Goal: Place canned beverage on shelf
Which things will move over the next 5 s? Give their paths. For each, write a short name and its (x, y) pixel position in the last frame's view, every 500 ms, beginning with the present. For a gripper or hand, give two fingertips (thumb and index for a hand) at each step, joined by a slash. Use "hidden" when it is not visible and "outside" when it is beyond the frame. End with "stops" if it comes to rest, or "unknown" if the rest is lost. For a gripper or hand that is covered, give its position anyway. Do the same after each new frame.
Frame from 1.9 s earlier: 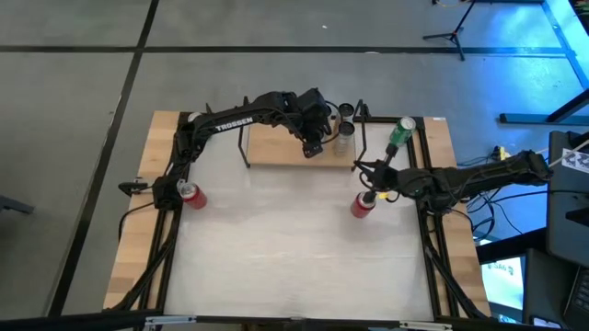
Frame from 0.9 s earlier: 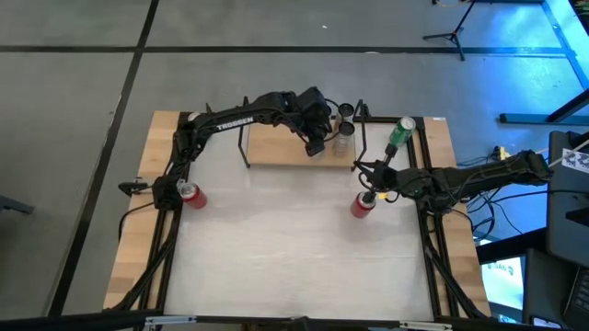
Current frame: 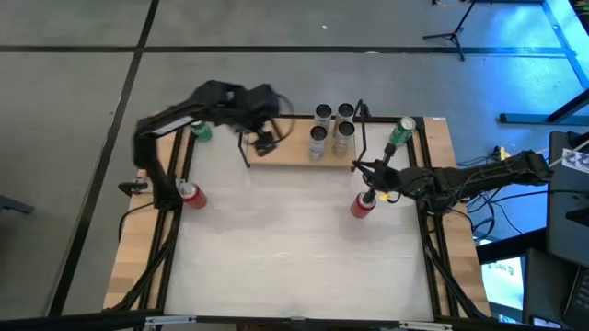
robot's left gripper: (261, 118)/(271, 137) (208, 116)/(224, 129) (193, 115)/(210, 124) (190, 112)/(207, 119) (191, 115)/(207, 122) (196, 120)/(212, 128) (196, 121)/(212, 129) (191, 119)/(207, 126) (192, 121)/(208, 128) (197, 125)/(213, 132) (197, 125)/(213, 133)

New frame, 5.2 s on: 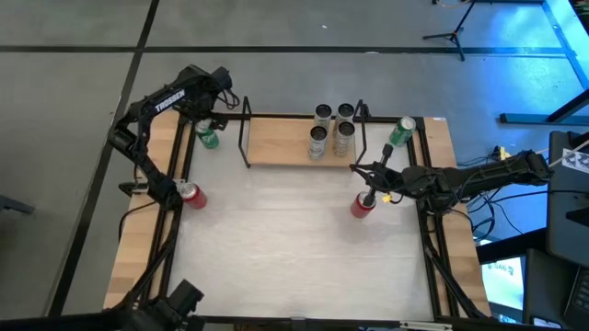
robot's left gripper: (193, 121)/(210, 128) (196, 124)/(212, 130) (198, 125)/(213, 132) (201, 117)/(214, 128) (204, 123)/(214, 134) (207, 127)/(215, 139) (209, 125)/(217, 138) (210, 121)/(218, 135) (209, 117)/(219, 133) (206, 119)/(216, 136) (206, 122)/(217, 137)
robot's right gripper: (350, 165)/(350, 165) (349, 166)/(349, 166) (349, 166)/(349, 166) (349, 167)/(349, 167) (349, 167)/(349, 167) (348, 169)/(348, 169) (348, 170)/(348, 169) (347, 170)/(347, 170) (341, 172)/(341, 172) stops

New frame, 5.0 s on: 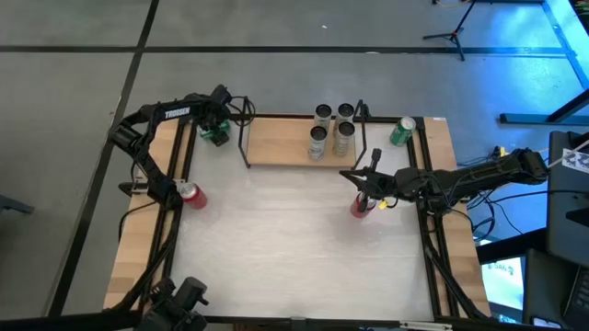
green soda can: (214, 130) (216, 128) (215, 117) (220, 106) (243, 135) (268, 187) (284, 217) (284, 219) stops
robot's left gripper: (206, 122)/(217, 137) (207, 125)/(215, 136) (205, 114)/(215, 125) (206, 101)/(218, 112) (247, 130)/(250, 147) (275, 182)/(274, 201) (292, 212)/(292, 230) (294, 217)/(296, 234) (293, 217)/(295, 236) (293, 215)/(295, 234) (287, 214)/(289, 233)
robot's right gripper: (340, 172)/(340, 172) (340, 172)/(340, 172) (340, 172)/(340, 172) (340, 172)/(340, 172) (339, 170)/(339, 170) (331, 183)/(331, 183) (318, 203)/(318, 203) (310, 217)/(310, 217) (303, 219)/(303, 219) stops

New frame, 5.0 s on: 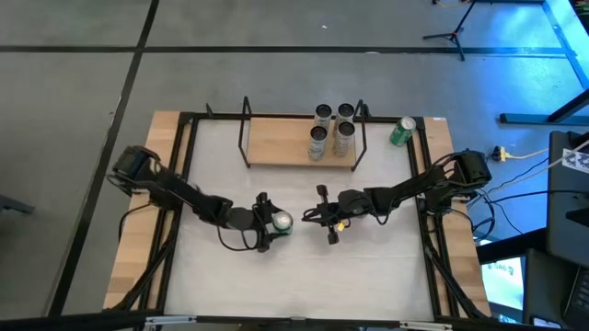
green soda can: (282, 222) (279, 219) (279, 218) (279, 218) (279, 218) (279, 218) (279, 218) (279, 218) (279, 218) (285, 187) (292, 138)
robot's left gripper: (288, 214)/(289, 234) (276, 207)/(278, 227) (273, 201)/(274, 222) (275, 199)/(276, 224) (278, 204)/(279, 229) (283, 203)/(291, 227) (275, 201)/(286, 222) (278, 204)/(288, 225) (282, 207)/(287, 223) (294, 179)/(297, 198) (293, 127)/(297, 144)
robot's right gripper: (302, 220)/(302, 219) (302, 220)/(302, 219) (302, 220)/(302, 219) (302, 220)/(302, 219) (302, 219)/(302, 219) (302, 220)/(302, 219) (302, 220)/(302, 219) (302, 220)/(302, 220) (303, 220)/(303, 220) (325, 225)/(325, 224) (340, 222)/(340, 222)

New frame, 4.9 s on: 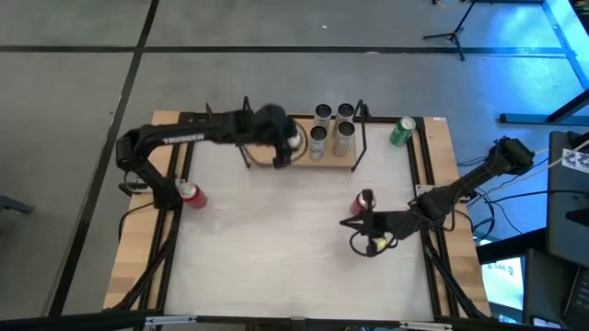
green soda can: (292, 140) (296, 130) stops
human hand: outside (252, 326)/(257, 311) (252, 319)/(259, 302) (253, 317)/(260, 298) (254, 314)/(260, 295) (250, 314)/(256, 297) outside outside outside outside outside
robot's left gripper: (294, 131)/(297, 148) (299, 118)/(301, 133) (300, 114)/(302, 129) (297, 112)/(300, 125) (301, 112)/(303, 129) (299, 107)/(303, 126) (282, 122)/(284, 143) (274, 143)/(276, 168) (274, 144)/(276, 169) (274, 145)/(276, 170) (276, 150)/(276, 175)
robot's right gripper: (340, 222)/(340, 222) (340, 216)/(340, 216) (340, 216)/(340, 216) (340, 216)/(340, 216) (340, 216)/(340, 215) (340, 216)/(340, 215) (341, 208)/(341, 208) (357, 152)/(357, 151) (389, 105)/(390, 105) (400, 112)/(411, 106) (393, 118)/(410, 109)

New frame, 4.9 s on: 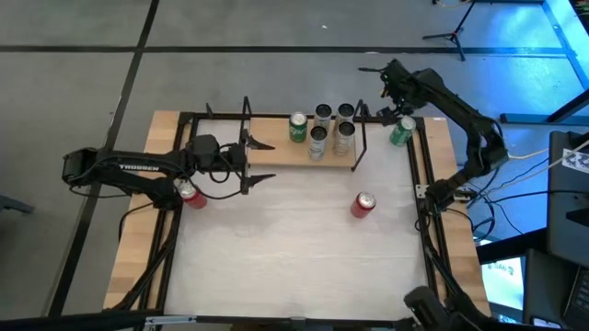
green soda can: (402, 131) (402, 131) (402, 131) (402, 131) (400, 133) (396, 135) (395, 135) (395, 135) (396, 134) (393, 137) (388, 140)
robot's right gripper: (393, 118)/(411, 108) (397, 118)/(412, 109) (396, 127)/(410, 119) (397, 131)/(410, 121) (393, 135)/(404, 123) (387, 137)/(396, 125) (394, 130)/(405, 119) (392, 133)/(404, 123) (391, 133)/(402, 123) (387, 138)/(397, 127) (387, 138)/(396, 126)

